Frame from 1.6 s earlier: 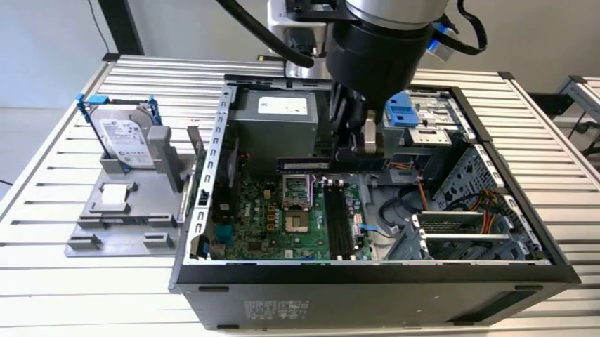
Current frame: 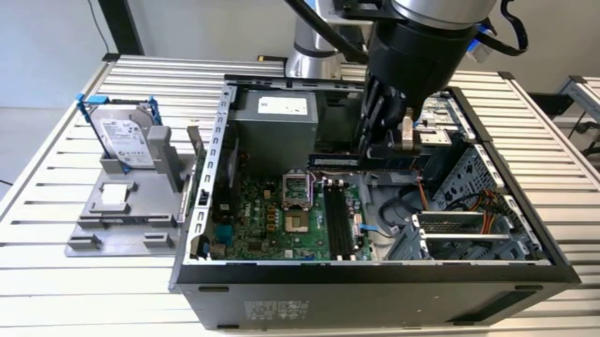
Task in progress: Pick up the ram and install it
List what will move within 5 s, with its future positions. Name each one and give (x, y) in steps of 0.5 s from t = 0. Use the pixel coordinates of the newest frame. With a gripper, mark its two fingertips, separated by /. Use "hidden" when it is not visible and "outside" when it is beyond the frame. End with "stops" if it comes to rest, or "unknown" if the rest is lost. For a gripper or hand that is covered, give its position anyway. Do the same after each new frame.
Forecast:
RAM stick: (363, 162) (368, 161) (372, 161) (372, 161) (370, 152) (368, 143) (367, 135) stops
gripper: (366, 161)/(366, 161) (373, 160)/(373, 160) (378, 160)/(378, 160) (378, 160)/(378, 160) (375, 151)/(375, 151) (372, 141)/(372, 141) (370, 134)/(370, 134) stops

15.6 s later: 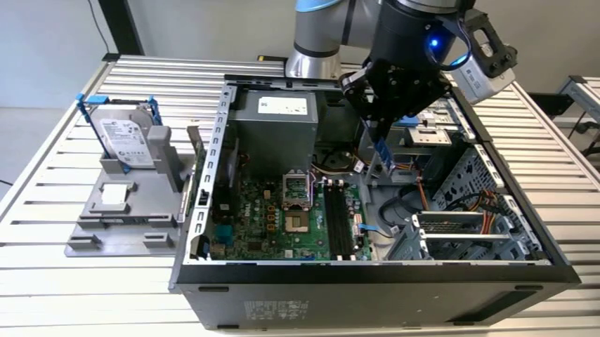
RAM stick: (378, 141) (377, 144) (377, 145) (377, 146) (376, 148) (375, 150) (373, 154) (371, 159) (369, 164) (368, 169) (366, 174)
gripper: (377, 136)/(377, 136) (376, 139)/(376, 139) (376, 140)/(376, 140) (375, 141)/(375, 141) (375, 142)/(375, 142) (374, 144)/(374, 144) (371, 149)/(371, 149) (369, 153)/(369, 153) (368, 157)/(368, 157) (367, 162)/(367, 162) (365, 166)/(365, 166)

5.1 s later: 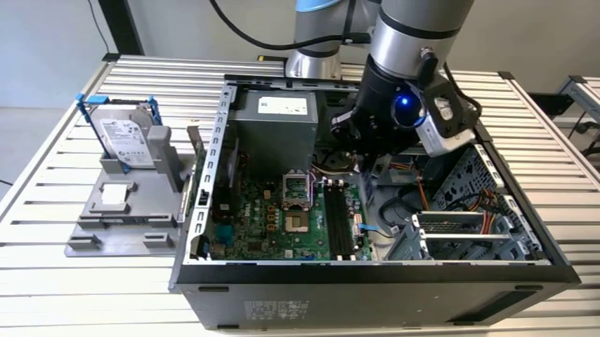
RAM stick: (366, 175) (364, 179) (362, 185) (360, 190) (359, 196) (357, 200) (356, 204) (354, 209) (353, 213) stops
gripper: (365, 166)/(365, 166) (364, 170)/(364, 170) (362, 175)/(362, 175) (359, 182)/(359, 182) (357, 188)/(357, 188) (356, 192)/(356, 192) (355, 198)/(355, 198) (354, 201)/(354, 201) (353, 206)/(353, 206) stops

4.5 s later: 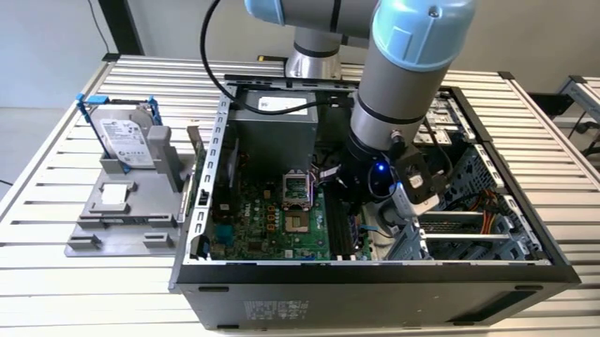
gripper: (352, 210)/(352, 210) (352, 211)/(352, 211) (351, 211)/(351, 211) (350, 213)/(350, 213) (350, 214)/(350, 214) (350, 215)/(350, 215) (350, 215)/(350, 215) (349, 216)/(349, 216) (349, 217)/(349, 217) (377, 211)/(325, 211) (381, 204)/(327, 203)

